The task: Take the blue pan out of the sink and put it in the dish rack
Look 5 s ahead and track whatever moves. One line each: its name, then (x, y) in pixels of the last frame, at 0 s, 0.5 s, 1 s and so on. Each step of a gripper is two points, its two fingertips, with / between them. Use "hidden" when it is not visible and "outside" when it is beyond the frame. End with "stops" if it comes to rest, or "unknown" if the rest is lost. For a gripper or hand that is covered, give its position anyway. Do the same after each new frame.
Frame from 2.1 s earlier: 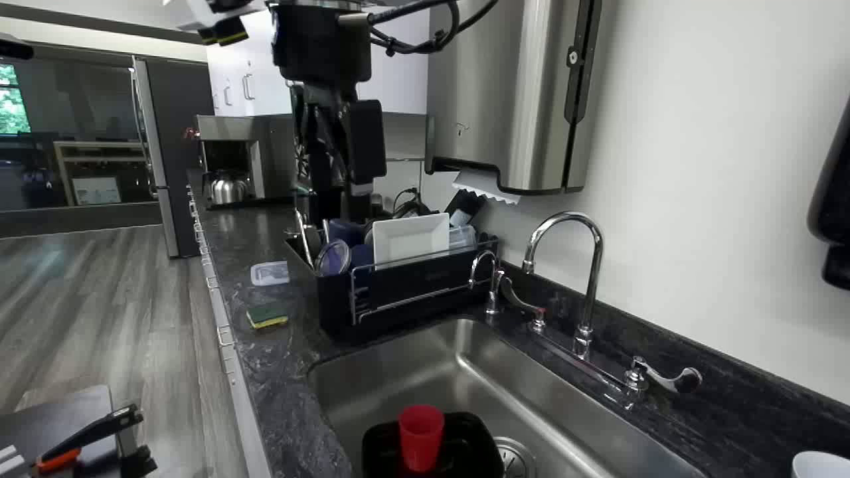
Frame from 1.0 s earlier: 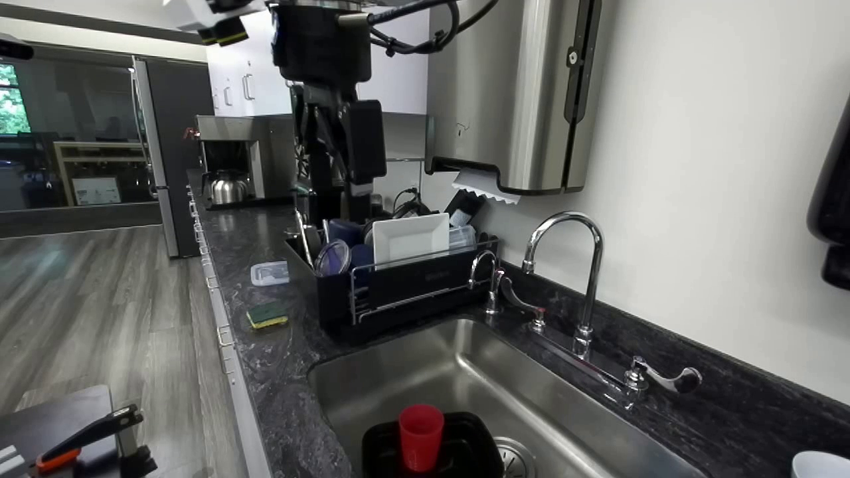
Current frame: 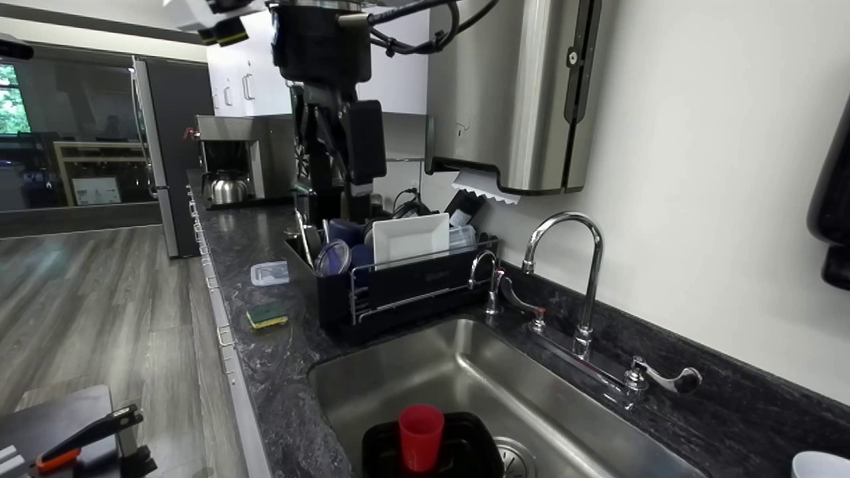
gripper: (362, 216)/(325, 190) (362, 216)/(325, 190) (367, 209)/(330, 184) (399, 211)/(369, 187) (424, 290)/(405, 258) (419, 405)/(404, 350) (433, 450)/(418, 388) (433, 450)/(420, 389) (436, 447)/(421, 387) (461, 452)/(441, 394) outside/(481, 451)

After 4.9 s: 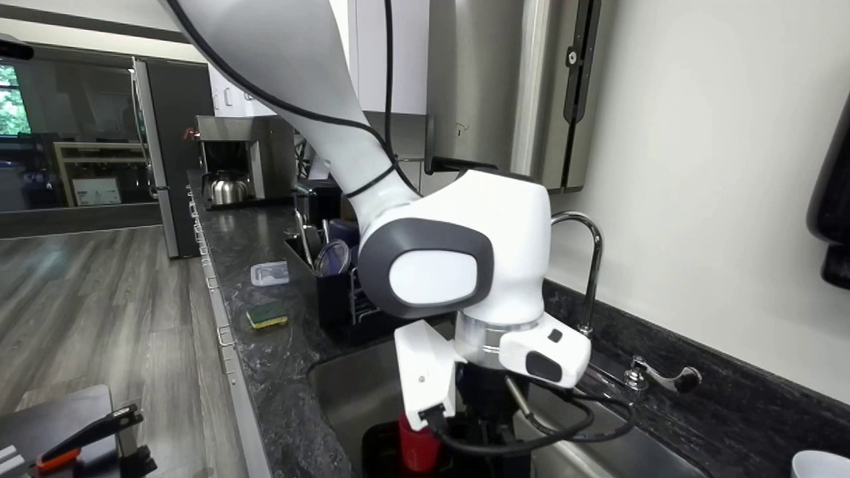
gripper: outside/(476, 446) outside/(504, 469) outside outside outside outside outside outside outside outside outside

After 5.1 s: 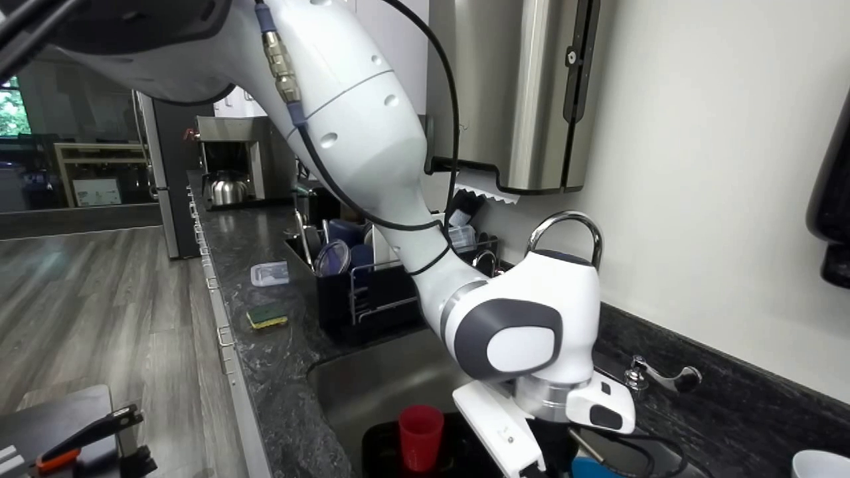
blue pan with green handle: (582, 474) (584, 468) (576, 454) (546, 431) (512, 412) (488, 405) (486, 405) (488, 368) (461, 287) (406, 226) (365, 204)
gripper: outside outside outside outside/(525, 468) (511, 447)/(488, 439) (491, 446)/(468, 437) (490, 446)/(468, 437) (496, 431)/(473, 424) (472, 317)/(449, 313) (413, 260)/(390, 256) (360, 237)/(339, 230)

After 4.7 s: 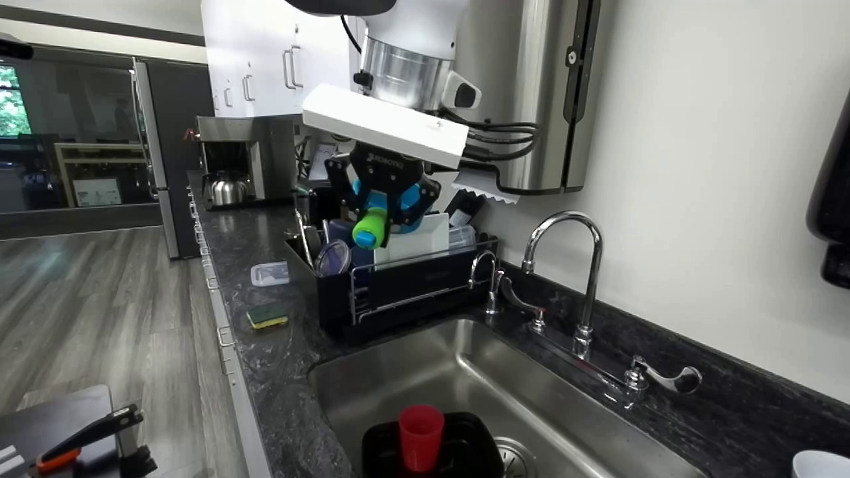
blue pan with green handle: (381, 208) (350, 200) (326, 196) (334, 201) (341, 192) (343, 189) (343, 189) (333, 185) (314, 178) (312, 174) (327, 181)
gripper: (386, 245)/(364, 239) (341, 234)/(320, 226) (302, 218)/(284, 207) (310, 221)/(296, 208) (315, 205)/(305, 191) (316, 201)/(305, 187) (316, 201)/(305, 187) (312, 201)/(302, 186) (278, 194)/(271, 179) (280, 183)/(274, 168) (301, 190)/(297, 174)

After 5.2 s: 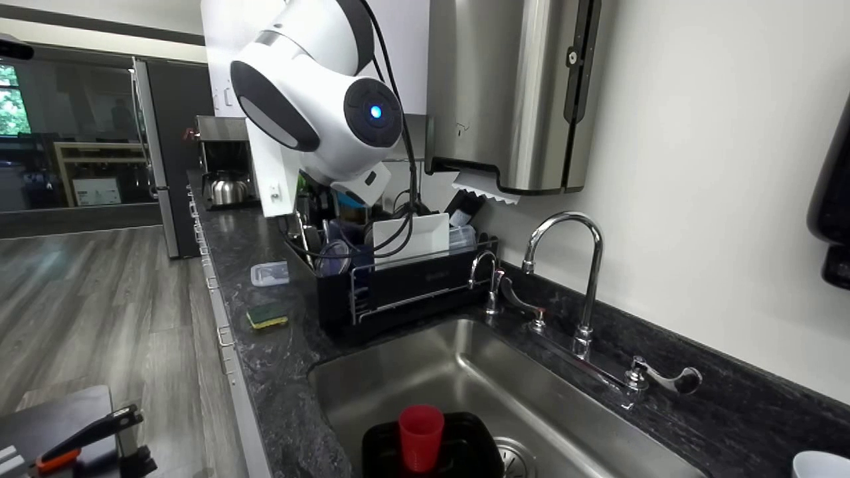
blue pan with green handle: (335, 185) (360, 206) (375, 217) (376, 220) (374, 223) stops
gripper: (309, 194)/(305, 178) (329, 208)/(329, 193) (335, 216)/(337, 202) (334, 216)/(336, 202) (331, 226)/(337, 194) (330, 229)/(337, 188) (319, 221)/(326, 179) (302, 215)/(307, 171) (304, 205)/(298, 161) (312, 224)/(294, 184) (336, 254)/(307, 216)

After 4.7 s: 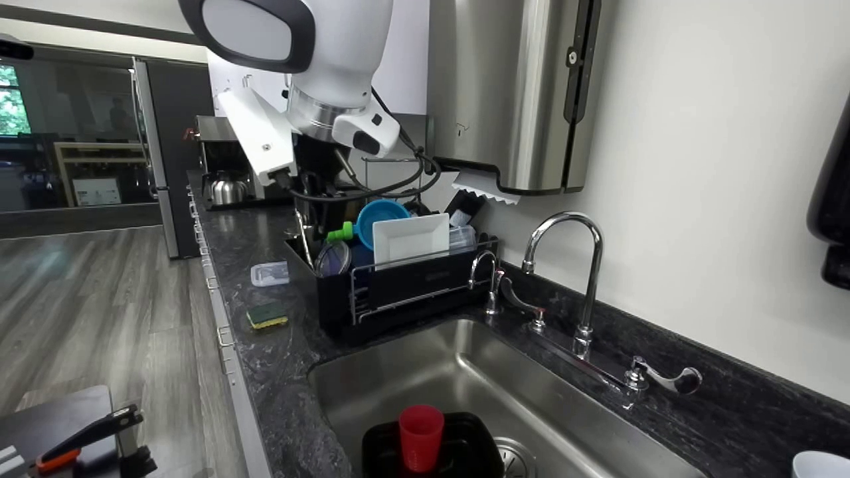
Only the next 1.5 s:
gripper: (321, 238)/(298, 200) (350, 266)/(316, 229) (369, 294)/(328, 262) (396, 325)/(358, 290)

